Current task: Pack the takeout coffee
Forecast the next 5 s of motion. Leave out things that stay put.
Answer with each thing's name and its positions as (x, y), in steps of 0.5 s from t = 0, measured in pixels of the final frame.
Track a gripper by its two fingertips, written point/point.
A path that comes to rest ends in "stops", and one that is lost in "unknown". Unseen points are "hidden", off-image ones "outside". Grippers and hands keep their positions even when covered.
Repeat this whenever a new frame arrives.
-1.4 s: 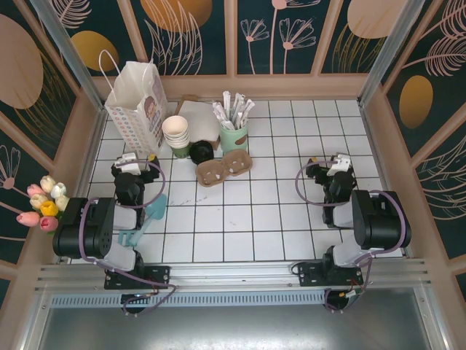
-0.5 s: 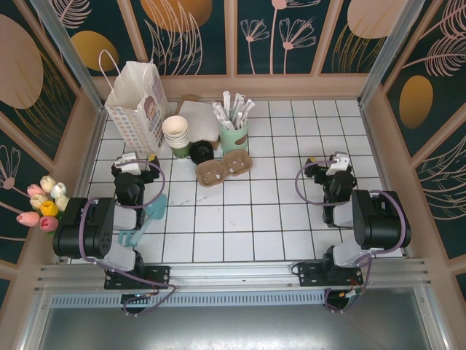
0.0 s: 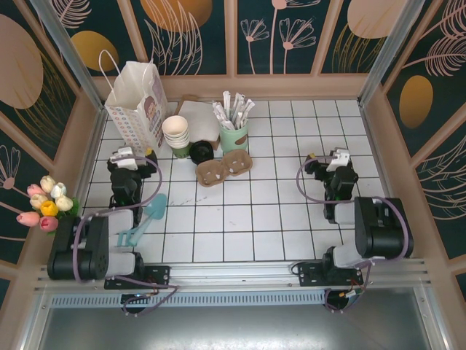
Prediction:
green paper cup: (176, 131) (176, 131) (176, 131) (176, 131) (176, 131) (175, 131) (174, 125) (173, 119) (173, 113) (201, 140) (231, 171)
robot's left gripper: (121, 155)/(147, 150) (110, 149)/(132, 132) (146, 152)/(161, 134) (153, 132)/(164, 125) (158, 131)/(164, 128) (160, 130)/(162, 129) (161, 127)/(161, 127) (161, 120)/(161, 120) (156, 110)/(157, 110) (184, 128)/(185, 128) (222, 160)/(222, 161)
robot's right gripper: (313, 154)/(337, 157) (307, 131)/(329, 138) (282, 125)/(297, 138) (264, 128)/(281, 139) (265, 128)/(283, 139) (265, 130)/(284, 140) (265, 130)/(284, 140) (267, 128)/(287, 138) (273, 125)/(294, 133) (291, 122)/(313, 127) (285, 140)/(304, 149)

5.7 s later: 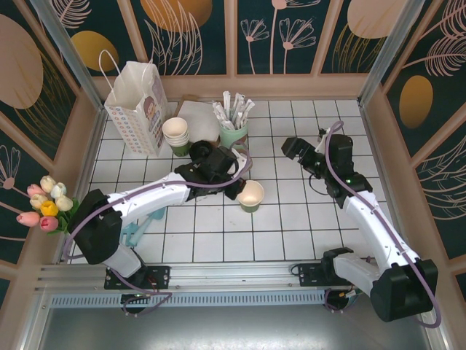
black cup lid: (201, 151) (201, 151) (201, 151) hidden hidden hidden hidden hidden hidden hidden (199, 129)
robot's left gripper: (242, 184)/(242, 184) (239, 188)/(242, 189) (217, 159)/(240, 169) (198, 151)/(221, 151) (201, 153)/(213, 153) (204, 149)/(214, 149) (205, 149)/(212, 149) (206, 148)/(208, 149) (206, 144)/(208, 144) (206, 140)/(207, 140) (209, 124)/(210, 124)
robot's right gripper: (285, 144)/(303, 156) (285, 144)/(303, 156) (284, 143)/(301, 154) (277, 134)/(293, 138) (255, 146)/(273, 140) (253, 146)/(271, 139) (252, 146)/(270, 139) (250, 146)/(268, 139) (250, 146)/(269, 138) (254, 141)/(274, 137) (229, 153)/(246, 143)

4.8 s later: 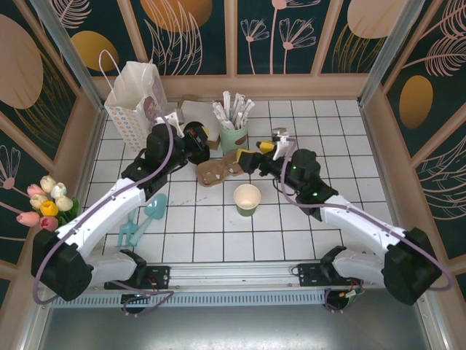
black cup lid: (195, 134) (204, 122) (212, 109) (219, 99) (219, 99) (219, 101) (219, 101) (218, 101) (221, 104) (224, 110) (222, 114)
robot's left gripper: (204, 131)/(204, 131) (216, 115)/(216, 114) (216, 100)/(216, 100) (214, 89)/(213, 89) (213, 89)/(212, 88) (211, 91)/(210, 91) (209, 92)/(208, 92) (209, 98)/(206, 95) (208, 116)/(203, 99) (184, 122)/(198, 107) (199, 126)/(211, 116)
robot's right gripper: (239, 150)/(257, 144) (230, 152)/(247, 137) (243, 137)/(255, 122) (220, 130)/(242, 107) (214, 113)/(236, 95) (218, 105)/(230, 96) (221, 100)/(229, 95) (223, 97)/(228, 94) (228, 99)/(231, 96) (231, 105)/(231, 103) (223, 107)/(222, 105)

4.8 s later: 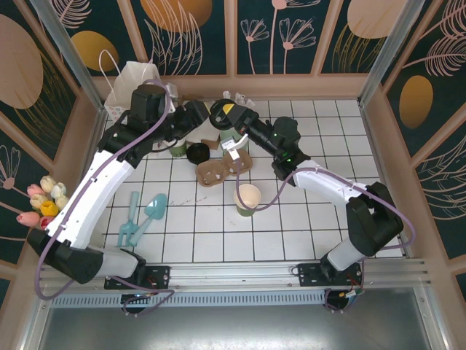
black cup lid: (224, 114) (219, 114) (217, 115) (217, 115) (214, 111) (210, 108) (213, 117) (226, 145) (238, 173) (245, 191) (245, 193)
robot's left gripper: (194, 122)/(206, 112) (205, 124)/(214, 116) (205, 122)/(213, 115) (207, 124)/(212, 120) (210, 123)/(211, 121) (204, 113)/(205, 113) (193, 117)/(193, 117) (206, 152)/(206, 152) (230, 182)/(230, 182) (234, 190)/(234, 190) (234, 190)/(234, 190)
robot's right gripper: (226, 109)/(225, 107) (219, 109)/(217, 107) (218, 109)/(217, 107) (218, 110)/(217, 109) (219, 113)/(217, 110) (226, 122)/(218, 112) (231, 131)/(245, 104) (260, 121)/(284, 120) (268, 168)/(280, 172) (264, 189)/(272, 191) (258, 194)/(265, 195)

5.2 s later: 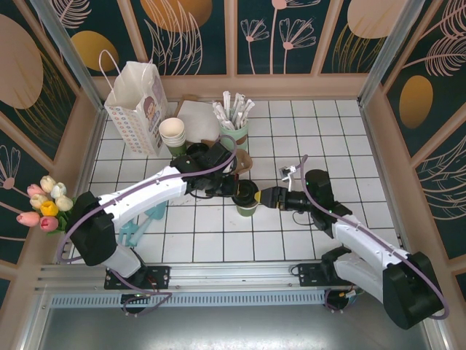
robot's right gripper: (256, 196)/(263, 197) (253, 197)/(260, 199) (255, 197)/(263, 199) (260, 197)/(265, 199) (259, 197)/(264, 198) (259, 197)/(262, 198) (258, 195)/(264, 198) (248, 194)/(264, 194) (249, 201)/(267, 197) (246, 203)/(265, 198) (252, 192)/(269, 192)

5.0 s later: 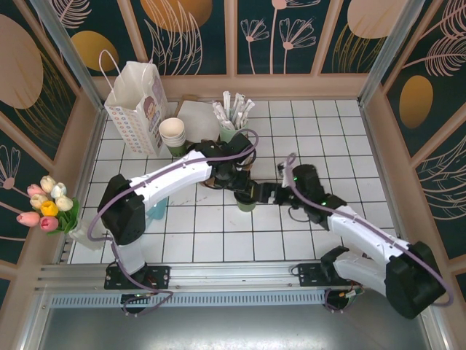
robot's left gripper: (238, 187)/(238, 187) (240, 186)/(240, 186) (240, 187)/(240, 187) (240, 187)/(240, 187) (240, 187)/(240, 187) (241, 187)/(241, 187) (232, 182)/(240, 182) (231, 191)/(236, 189) (234, 193)/(236, 192) (228, 183)/(233, 182) (234, 178)/(242, 178)
robot's right gripper: (253, 191)/(270, 191) (261, 175)/(272, 183) (250, 179)/(260, 184) (249, 179)/(259, 183) (250, 172)/(261, 177) (250, 190)/(261, 193) (251, 189)/(260, 191) (250, 188)/(259, 190) stops

